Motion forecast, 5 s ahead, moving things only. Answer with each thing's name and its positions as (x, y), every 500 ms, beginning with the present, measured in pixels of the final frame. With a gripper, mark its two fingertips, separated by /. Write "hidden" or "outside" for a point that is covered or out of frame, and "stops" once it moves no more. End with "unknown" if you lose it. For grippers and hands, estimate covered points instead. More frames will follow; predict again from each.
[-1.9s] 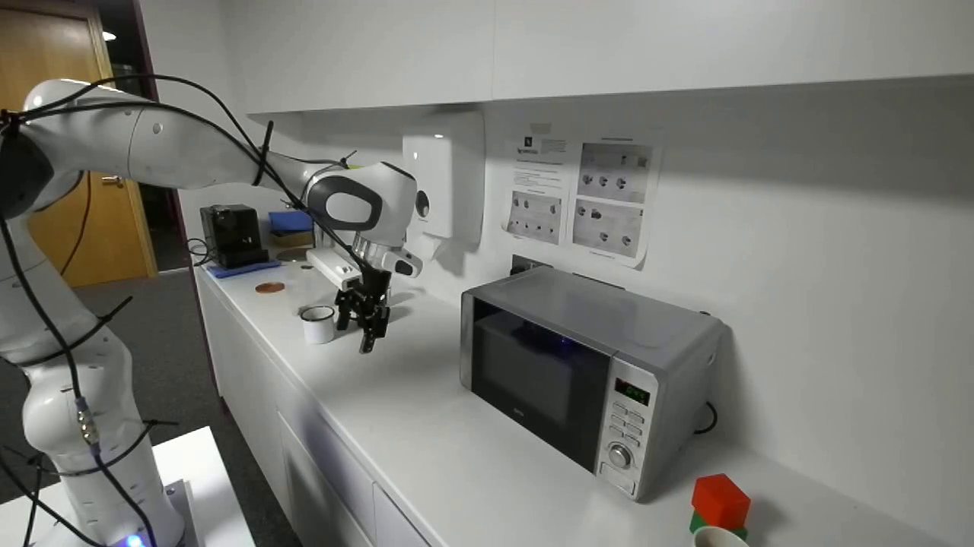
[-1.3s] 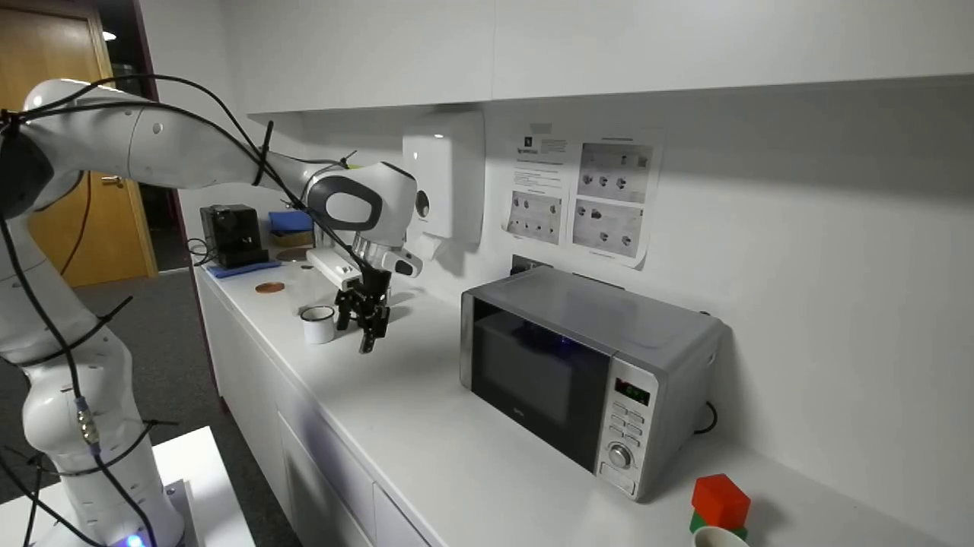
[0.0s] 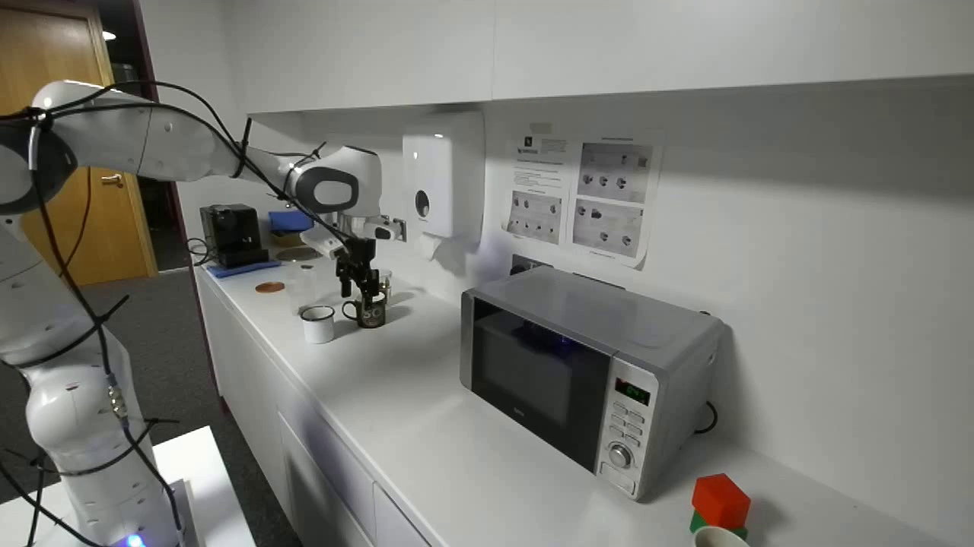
gripper: (367, 312)/(348, 299) (353, 304)/(333, 294) (354, 304)/(334, 294) (354, 304)/(334, 294) (354, 304)/(334, 294) (354, 304)/(334, 294) (330, 291)/(312, 281) (326, 283)/(310, 275) (339, 301)/(325, 292) (330, 286)/(319, 276) (312, 279)/(302, 271)

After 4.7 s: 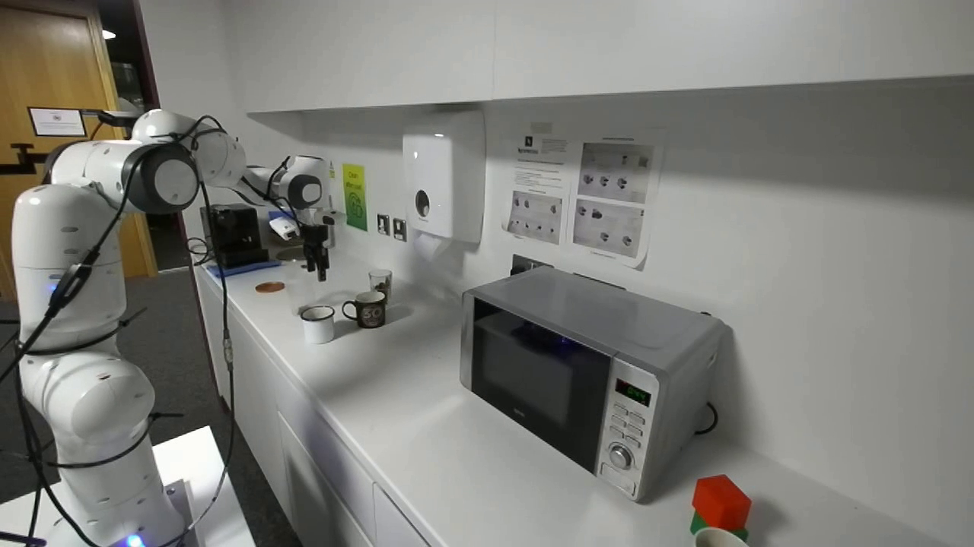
gripper: (323, 282)/(313, 272) (310, 280)/(300, 271) (311, 280)/(300, 270) (315, 287)/(304, 280) (314, 293)/(307, 288) (311, 293)/(310, 292) (314, 293)/(314, 292) (319, 293)/(318, 293) (323, 294)/(322, 293) (329, 296)/(324, 292) (329, 287)/(319, 280)

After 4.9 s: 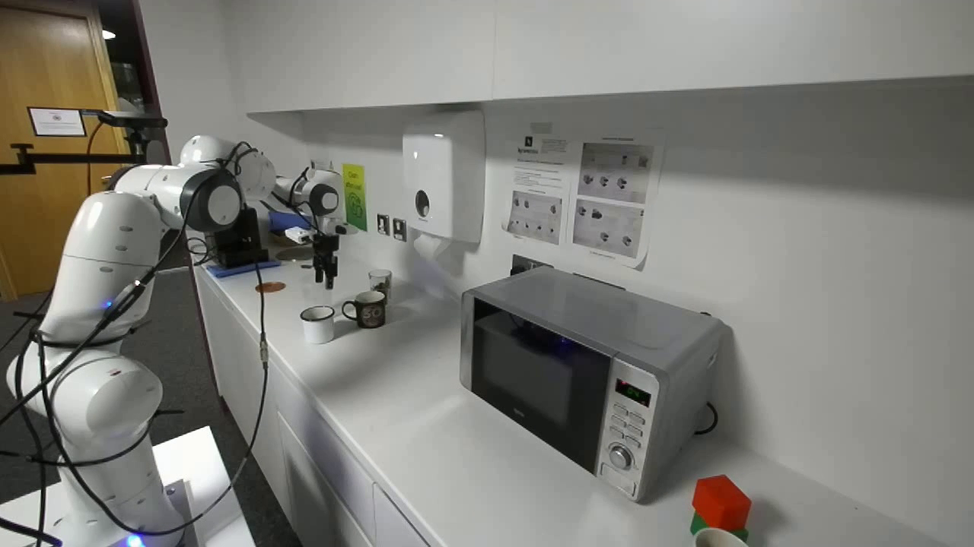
gripper: (330, 290)/(320, 283) (319, 273)/(311, 265) (321, 298)/(315, 286) (322, 322)/(316, 307) (324, 324)/(317, 309) (328, 323)/(320, 309) (332, 328)/(324, 313) (335, 336)/(326, 322) (331, 339)/(328, 333) stops

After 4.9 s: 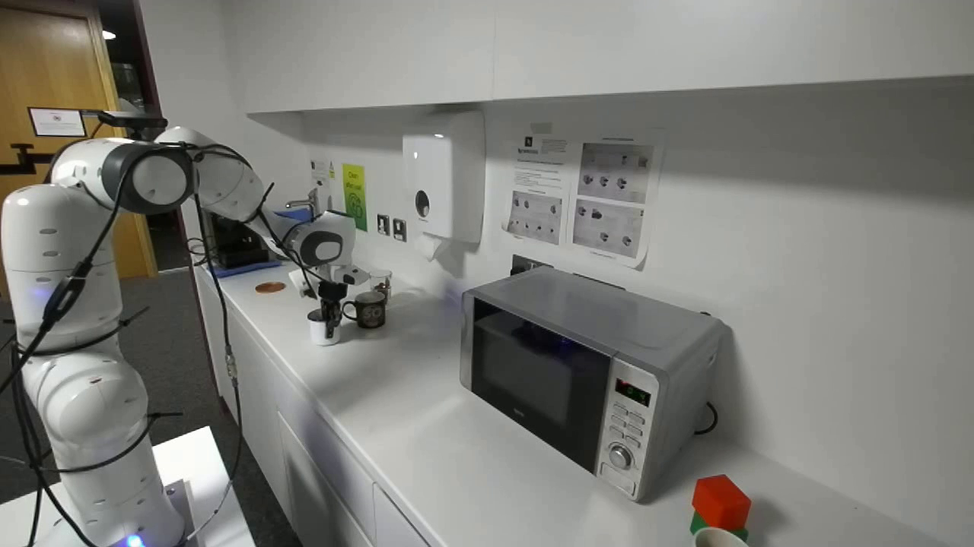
white enamel mug: (324, 327) (319, 306) (317, 279) (328, 267) (338, 264) (344, 266) (342, 268) stops
gripper: (330, 338)/(329, 337) (325, 317)/(325, 316) (319, 291)/(319, 290) (327, 277)/(327, 276) (339, 272)/(340, 271) (343, 273)/(344, 272) (340, 278)/(341, 278) (337, 275)/(338, 275) (343, 270)/(344, 270) (341, 270)/(341, 270) (334, 273)/(335, 273)

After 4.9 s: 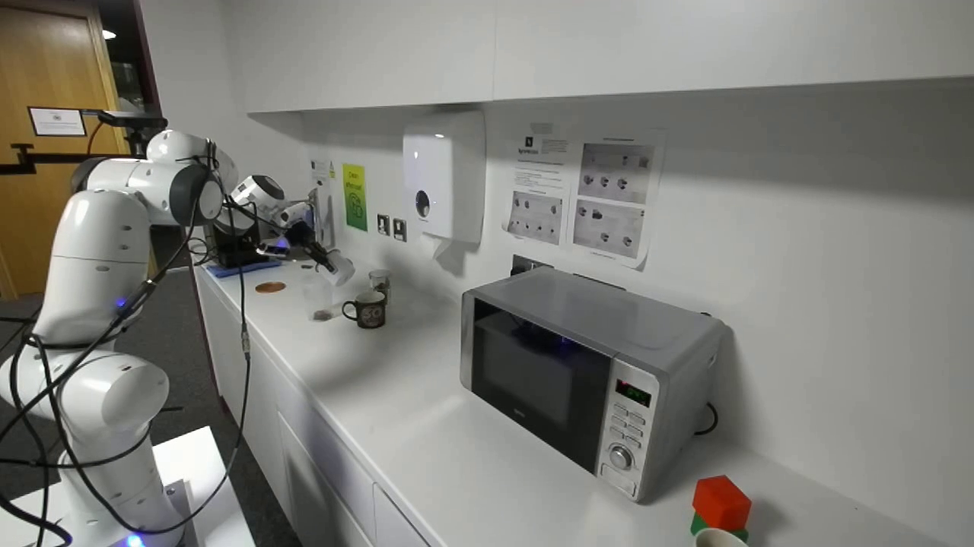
white enamel mug: (336, 267) (334, 270) (334, 272) (338, 273) (335, 271) (335, 268) (335, 266) (321, 262) (304, 258) (309, 257) (313, 257)
gripper: (336, 271)/(336, 271) (331, 274)/(331, 274) (331, 275)/(332, 275) (334, 275)/(335, 275) (332, 272)/(333, 272) (332, 267)/(333, 268) (334, 264)/(335, 265) (331, 263)/(331, 264) (299, 258)/(299, 258) (306, 258)/(307, 258) (311, 256)/(312, 257)

